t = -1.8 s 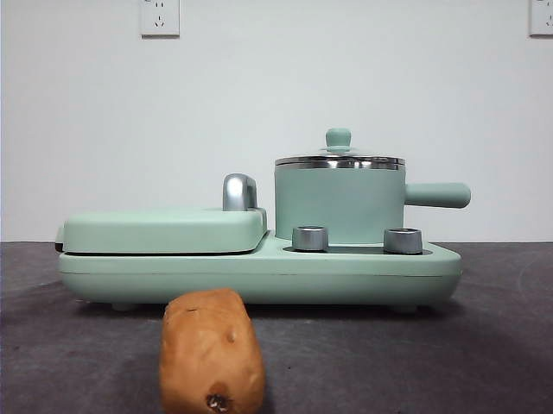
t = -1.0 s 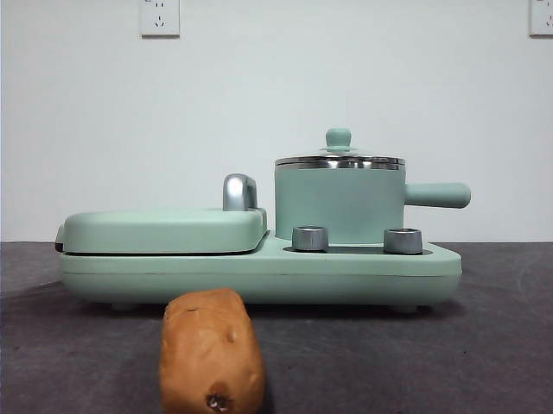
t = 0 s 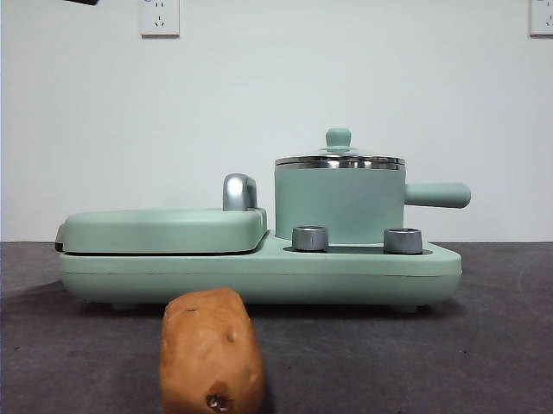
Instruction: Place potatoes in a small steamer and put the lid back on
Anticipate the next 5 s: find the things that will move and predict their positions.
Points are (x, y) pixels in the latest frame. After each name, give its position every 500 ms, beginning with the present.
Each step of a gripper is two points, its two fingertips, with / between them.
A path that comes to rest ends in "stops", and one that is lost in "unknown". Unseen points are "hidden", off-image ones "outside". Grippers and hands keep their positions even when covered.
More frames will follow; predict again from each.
glass lid with green knob: (340, 152) (340, 152) (340, 152) (340, 152) (340, 152) (340, 152) (340, 152) (340, 152) (339, 135) (332, 108) (290, 44)
left gripper: (96, 3)/(151, 0) (167, 20)/(220, 0) (252, 56)/(305, 13) (295, 107)/(348, 87) (310, 130)/(364, 117) (314, 146)/(368, 136) (324, 147)/(363, 139) (328, 145)/(358, 139) (330, 122)/(356, 118) (322, 90)/(349, 86) (277, 21)/(310, 17)

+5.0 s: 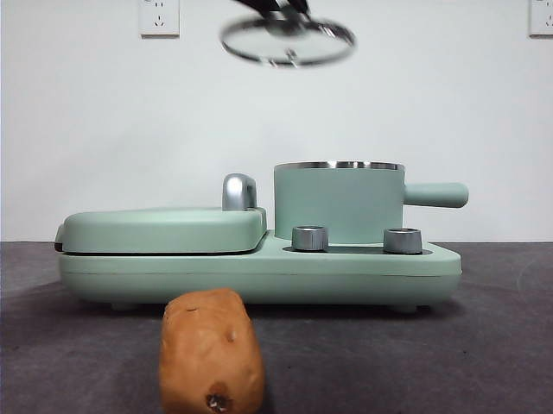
orange-brown potato: (212, 354) (212, 354) (212, 354) (214, 354) (231, 339) (273, 101) (318, 137) (340, 167) hidden hidden hidden
glass lid with green knob: (288, 41) (215, 16) (162, 0) (152, 0) (152, 0) (152, 0) (156, 0) (157, 0) (158, 0) (178, 11) (271, 73)
right gripper: outside outside (199, 183)/(328, 229) (134, 333)/(264, 330) (179, 342)/(269, 321) (247, 96)/(298, 99) (297, 137)/(339, 138) (320, 167)/(357, 167) (352, 100)/(403, 102) outside outside

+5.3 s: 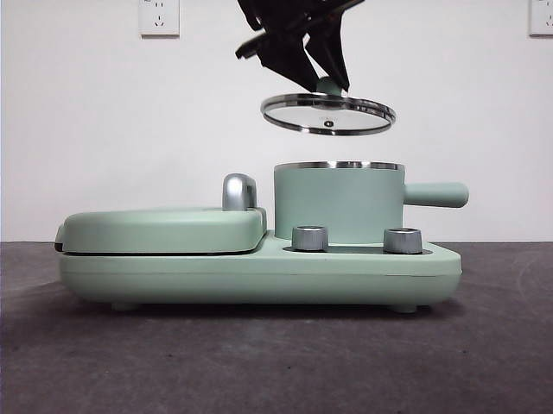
glass lid with green knob: (328, 110) (339, 138) (334, 144) (337, 149) stops
left gripper: (317, 92)/(347, 91) (327, 123)/(356, 120) (323, 131)/(352, 128) (327, 141)/(354, 137) (329, 142)/(356, 138) (330, 143)/(358, 139) (331, 144)/(360, 141) (279, 83)/(323, 73) (160, 47)/(222, 19) (46, 107)/(123, 53) (0, 126)/(97, 62)

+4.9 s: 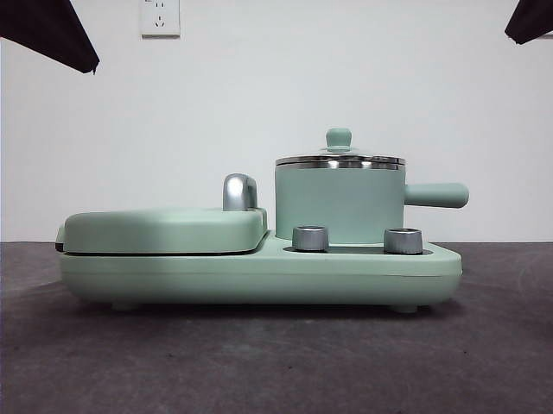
left gripper: (0, 134)/(96, 68) (0, 108)/(99, 47) outside outside outside outside outside outside outside outside outside
right gripper: (511, 38)/(551, 99) (512, 38)/(551, 99) (510, 37)/(551, 99) (510, 37)/(551, 98) (511, 37)/(551, 98) (533, 18)/(551, 80) outside outside outside outside outside

